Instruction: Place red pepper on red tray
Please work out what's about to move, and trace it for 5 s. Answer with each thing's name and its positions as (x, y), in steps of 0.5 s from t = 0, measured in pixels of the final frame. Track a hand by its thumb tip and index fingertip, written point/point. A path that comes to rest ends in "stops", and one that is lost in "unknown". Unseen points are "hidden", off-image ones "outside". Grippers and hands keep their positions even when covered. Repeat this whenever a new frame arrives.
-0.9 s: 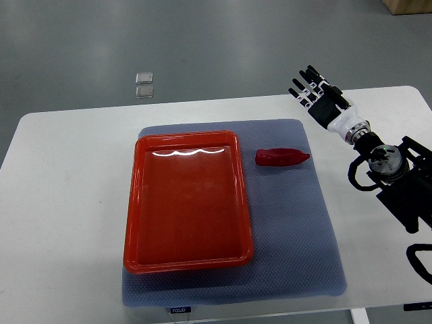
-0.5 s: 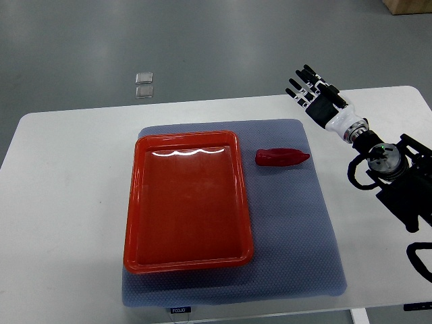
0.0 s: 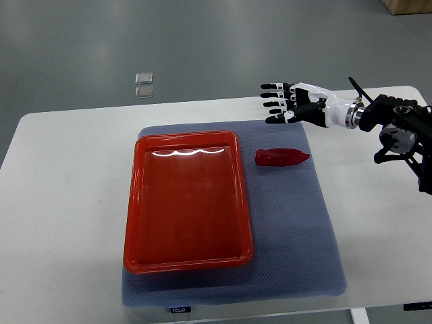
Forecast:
red pepper: (281, 157) (281, 157) (283, 157) (284, 156) (278, 152) (243, 131) (199, 155) (179, 182) (173, 194) (173, 201) (174, 201)
black and white robot hand: (267, 121)/(262, 86) (279, 164)/(262, 124) (280, 164)/(265, 133) (282, 163)/(267, 142) (276, 159)/(263, 144) (243, 139)/(228, 124) (198, 163)/(184, 147) (178, 189)/(165, 174) (174, 200)/(160, 187) (185, 202)/(161, 161) (222, 77)/(235, 48)

